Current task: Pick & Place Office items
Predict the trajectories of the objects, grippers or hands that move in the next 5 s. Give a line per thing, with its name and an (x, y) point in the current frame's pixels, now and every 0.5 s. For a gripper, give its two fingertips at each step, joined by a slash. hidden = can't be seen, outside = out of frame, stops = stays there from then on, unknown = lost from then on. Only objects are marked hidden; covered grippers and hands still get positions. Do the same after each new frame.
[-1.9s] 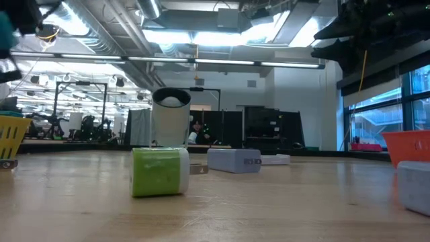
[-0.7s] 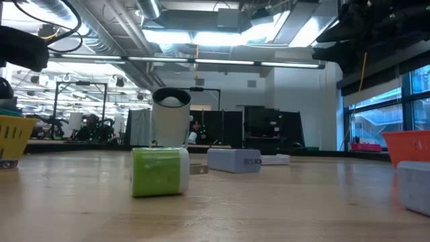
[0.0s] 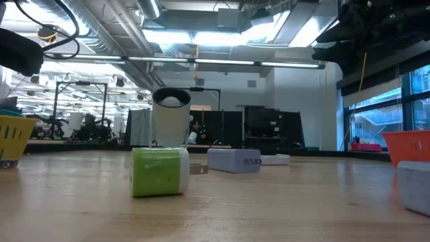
white charger block: (274, 160) (274, 160) (274, 160) (274, 160) (274, 160) (274, 160) (273, 158) (273, 156) (272, 155) (271, 154) (272, 144)
robot's left gripper: outside outside (94, 18)/outside (159, 28)/(163, 21) (160, 53)/(164, 45) (158, 62)/(162, 54) (159, 63)/(162, 56) (159, 65)/(162, 57) (160, 64)/(162, 54) stops
robot's right gripper: (316, 41)/(312, 57) (318, 39)/(313, 55) (314, 40)/(310, 53) (312, 42)/(308, 52) (296, 75)/(291, 83) (289, 130)/(284, 135) (282, 149)/(276, 150) (280, 148)/(271, 148) (281, 167)/(271, 165) (277, 166)/(271, 164) (274, 162)/(272, 161)

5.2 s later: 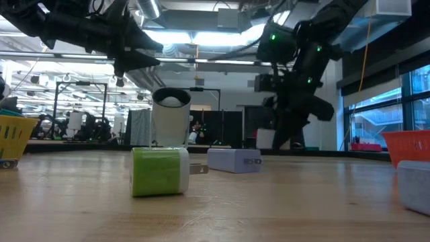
white charger block: (272, 139) (254, 71) (249, 37) (228, 22) (222, 20) (218, 18) (213, 16) (210, 14) (209, 13) (208, 13) (198, 26)
robot's left gripper: (160, 62)/(163, 49) (172, 55)/(173, 34) (182, 41)/(181, 18) (196, 39)/(195, 32) (202, 9)/(200, 13) (205, 7)/(204, 8) (205, 19)/(203, 14) (205, 19)/(203, 12) (204, 13)/(203, 10) (204, 10)/(204, 6) (190, 24)/(190, 21)
robot's right gripper: (273, 148)/(271, 147) (254, 82)/(254, 80) (250, 47)/(250, 44) (228, 33)/(228, 32) (218, 28)/(218, 29) (214, 33)/(214, 34) (210, 31)/(210, 31) (207, 25)/(207, 26) (206, 22)/(206, 24) (207, 21)/(208, 28) (209, 25)/(211, 35)

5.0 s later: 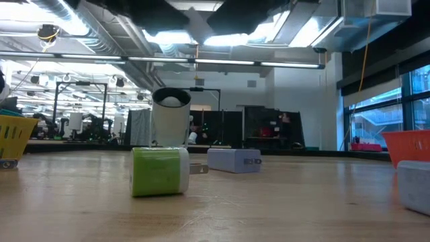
white charger block: (198, 26) hidden (26, 40) hidden hidden hidden hidden hidden hidden hidden hidden
robot's left gripper: (190, 24)/(190, 21) outside (33, 30)/(29, 21) outside outside outside outside (76, 70)/(68, 34) (17, 95)/outside outside outside
robot's right gripper: (209, 25)/(211, 35) (222, 44)/(221, 50) (224, 46)/(225, 55) (233, 56)/(232, 64) (234, 56)/(233, 64) (235, 53)/(232, 63) (237, 53)/(233, 63) (247, 63)/(241, 70) (253, 67)/(247, 75) (258, 61)/(249, 70) (265, 53)/(252, 64)

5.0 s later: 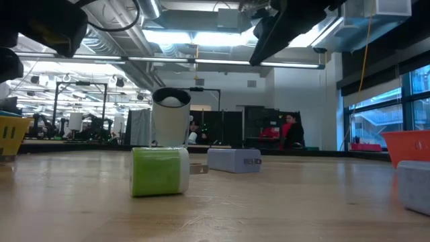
lavender multi-port charger: (1, 159) hidden (0, 156) hidden hidden (35, 109) (139, 34) (150, 38) (160, 28) (162, 18) (164, 13)
robot's left gripper: outside outside outside outside outside (41, 124)/(27, 116) (155, 44)/(154, 26) (163, 47)/(153, 27) (175, 38)/(160, 15) (178, 26)/(159, 2) (180, 19)/outside
robot's right gripper: (265, 53)/(252, 64) (271, 47)/(256, 59) (274, 49)/(258, 61) (279, 45)/(261, 58) (281, 45)/(262, 58) (282, 59)/(265, 65) (257, 61)/(246, 52) (232, 17)/(223, 24) outside/(208, 3) outside/(196, 5) outside/(179, 3)

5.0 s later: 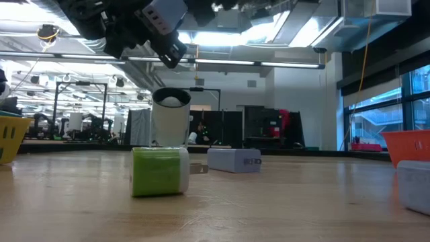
lavender multi-port charger: (164, 13) (158, 11) (156, 12) (158, 8) (162, 1) (158, 1) (155, 1) (154, 1) (154, 1) (154, 1) hidden
robot's left gripper: (180, 19)/outside (177, 17)/outside (160, 7)/outside (203, 49)/(195, 35) outside (168, 1)/outside outside outside outside outside outside
robot's right gripper: outside/(179, 3) outside/(172, 9) outside outside/(181, 7) outside/(216, 2) (182, 9)/outside (167, 11)/outside (162, 0)/outside outside outside outside

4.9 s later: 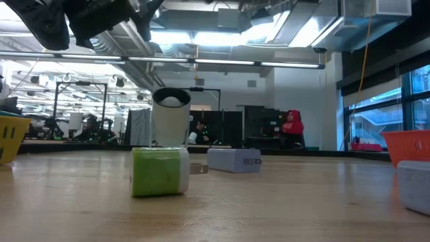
lavender multi-port charger: hidden hidden (311, 15) (415, 81) (428, 102) hidden hidden hidden hidden hidden hidden
robot's right gripper: outside outside (319, 14)/(320, 16) outside outside outside outside outside (313, 14)/(328, 36) (277, 71)/(292, 88) (245, 115)/(261, 125)

